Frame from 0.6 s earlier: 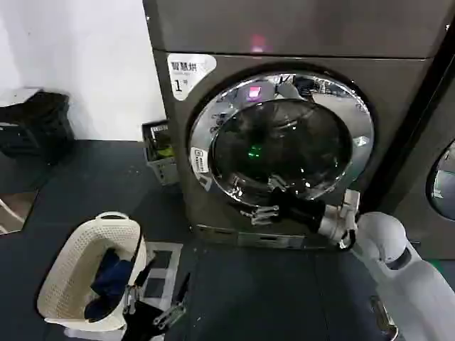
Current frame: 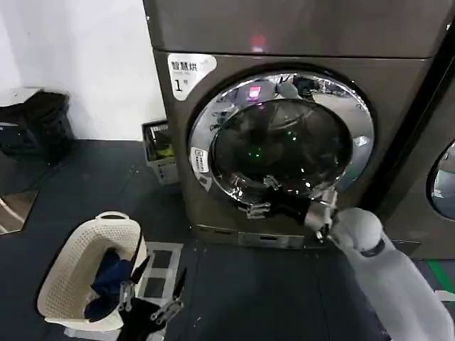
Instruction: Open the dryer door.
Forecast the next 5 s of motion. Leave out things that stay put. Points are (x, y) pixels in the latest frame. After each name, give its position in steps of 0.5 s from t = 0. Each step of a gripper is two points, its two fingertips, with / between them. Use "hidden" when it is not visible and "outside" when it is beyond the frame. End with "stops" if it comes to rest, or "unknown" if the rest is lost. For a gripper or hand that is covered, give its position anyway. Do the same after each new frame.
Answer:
round glass dryer door: (282, 139) (282, 139) (282, 139) (282, 139) (281, 148) (285, 164) (291, 178) (298, 188) (302, 192) (307, 197) (325, 210)
left gripper: (150, 255)/(186, 268) (148, 255)/(184, 266) (146, 254)/(182, 265) (142, 254)/(179, 261) (116, 246)/(154, 250) (97, 219)/(129, 221) (113, 190)/(139, 196) (148, 180)/(171, 194) (187, 191)/(208, 213) (226, 202)/(246, 232) (266, 218)/(284, 251)
right gripper: (245, 178)/(225, 201) (230, 170)/(211, 192) (215, 161)/(198, 184) (210, 159)/(192, 182) (210, 175)/(193, 209) (216, 206)/(212, 249) (234, 234)/(233, 281) (252, 245)/(249, 293) outside outside outside

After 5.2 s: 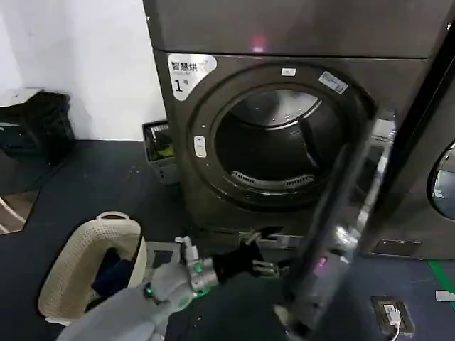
round glass dryer door: (340, 221) (393, 231) (425, 227) (427, 222) (429, 217) (432, 212) stops
left gripper: (283, 227)/(299, 259) (326, 232)/(346, 264) (379, 231)/(403, 266) (389, 217)/(416, 252) (400, 203)/(428, 239) (410, 189)/(441, 225) (328, 193)/(349, 228) (245, 198)/(257, 231) (175, 225)/(184, 258) (121, 244)/(119, 280) (97, 247)/(95, 280)

